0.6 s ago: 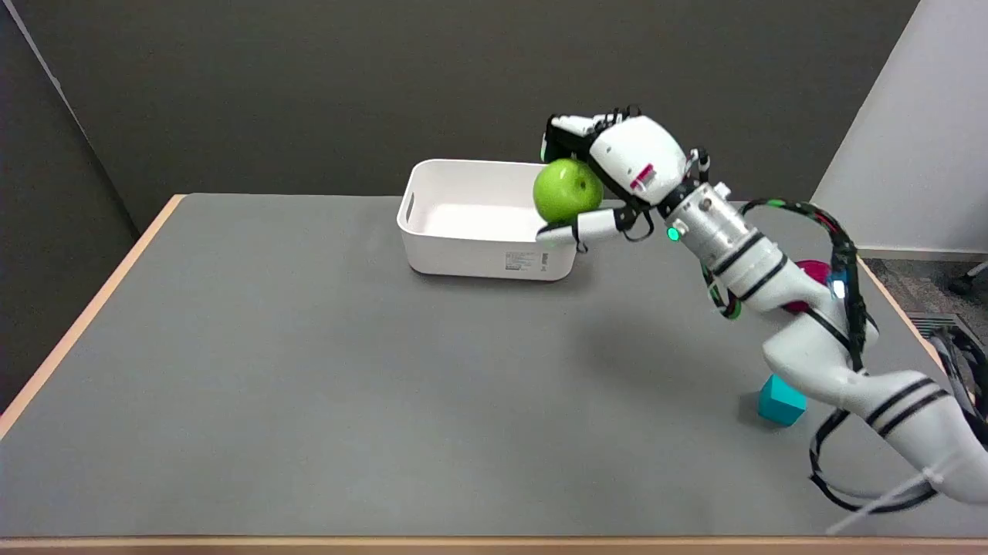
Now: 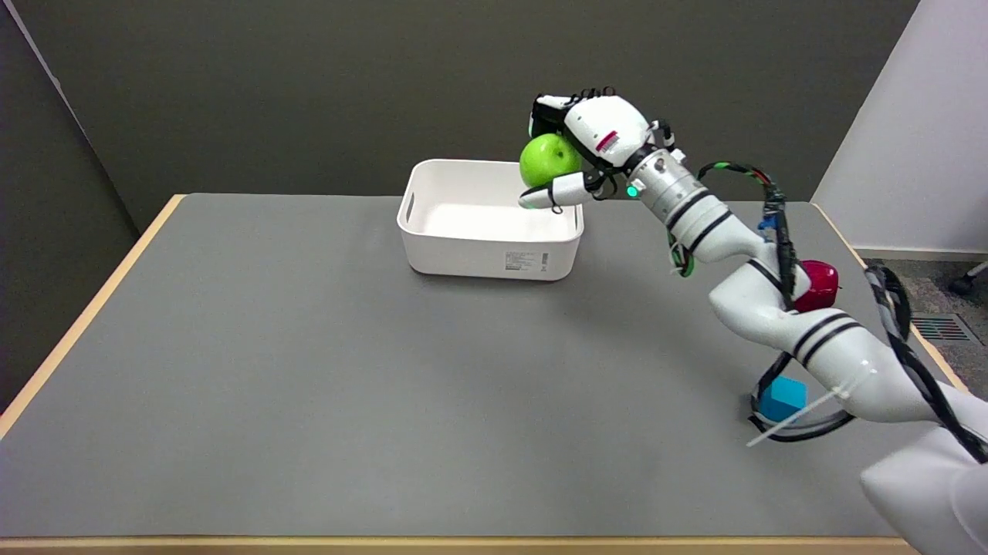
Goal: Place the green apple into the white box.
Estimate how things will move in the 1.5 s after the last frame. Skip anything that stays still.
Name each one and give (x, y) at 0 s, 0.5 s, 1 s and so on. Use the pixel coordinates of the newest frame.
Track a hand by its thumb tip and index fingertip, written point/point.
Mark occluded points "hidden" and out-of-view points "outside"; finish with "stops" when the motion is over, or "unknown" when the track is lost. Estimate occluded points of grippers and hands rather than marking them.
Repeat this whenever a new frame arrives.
green apple: (550, 163) (520, 168) (498, 187) (476, 205)
white robot hand: (520, 200)/(534, 134) (492, 202)/(506, 142) (477, 185)/(490, 116) (462, 168)/(474, 89)

